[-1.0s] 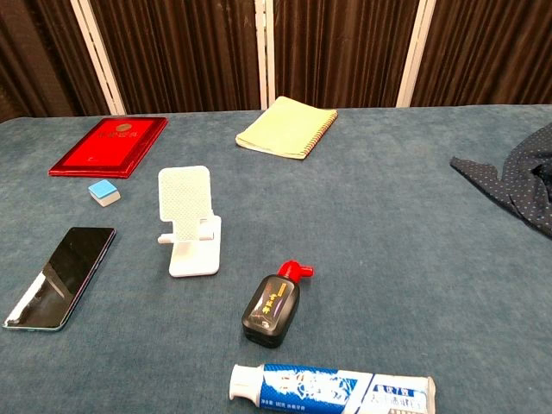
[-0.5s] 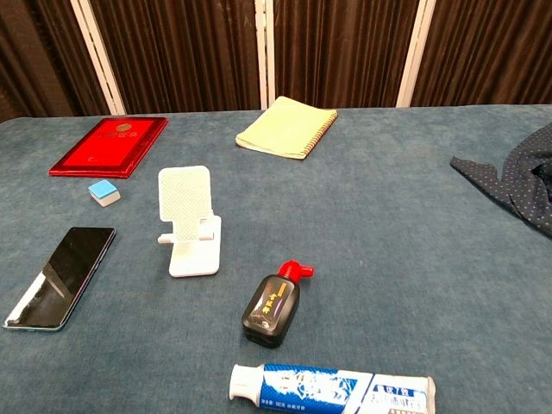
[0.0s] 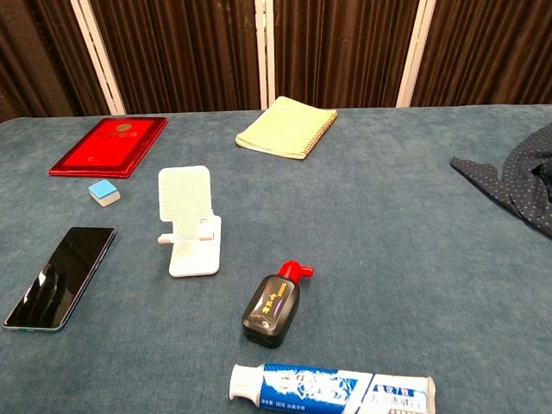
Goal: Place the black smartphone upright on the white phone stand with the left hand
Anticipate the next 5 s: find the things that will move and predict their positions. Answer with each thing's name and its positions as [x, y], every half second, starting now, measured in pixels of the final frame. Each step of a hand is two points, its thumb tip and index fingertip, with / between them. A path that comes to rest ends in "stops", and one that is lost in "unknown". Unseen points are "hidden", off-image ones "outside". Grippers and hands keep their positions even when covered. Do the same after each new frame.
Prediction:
black smartphone: [62, 278] [62, 278] [76, 277] [97, 276] [105, 275] [107, 275] [107, 275] [101, 277] [89, 254] [82, 184] [128, 137]
left robot hand: outside [0, 300]/[45, 207] [35, 308]/[82, 214] [61, 307]/[112, 211] [60, 300]/[123, 205] [56, 304]/[145, 228] [68, 313]/[143, 257] [78, 312]/[133, 266] [72, 293]/[124, 245] [63, 226]/[121, 178] [106, 174]/[168, 143]

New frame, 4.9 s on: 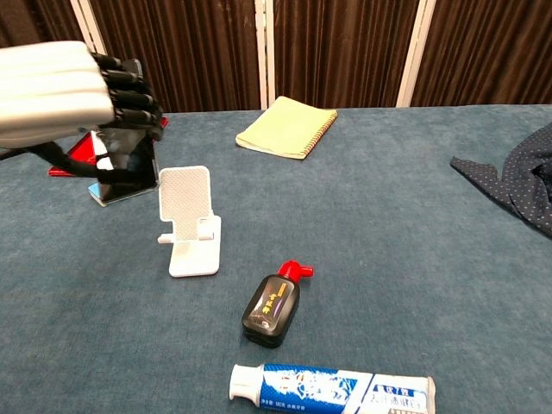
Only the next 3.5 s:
black smartphone: [119, 135] [165, 147] [189, 162] [195, 169] [185, 172] [186, 178] stops
left robot hand: [99, 173]/[159, 138] [135, 181]/[205, 161] [159, 191]/[229, 179] [166, 198]/[235, 188] [155, 203]/[228, 187] [152, 203]/[239, 188] [144, 180]/[245, 156] [28, 145]/[89, 108]

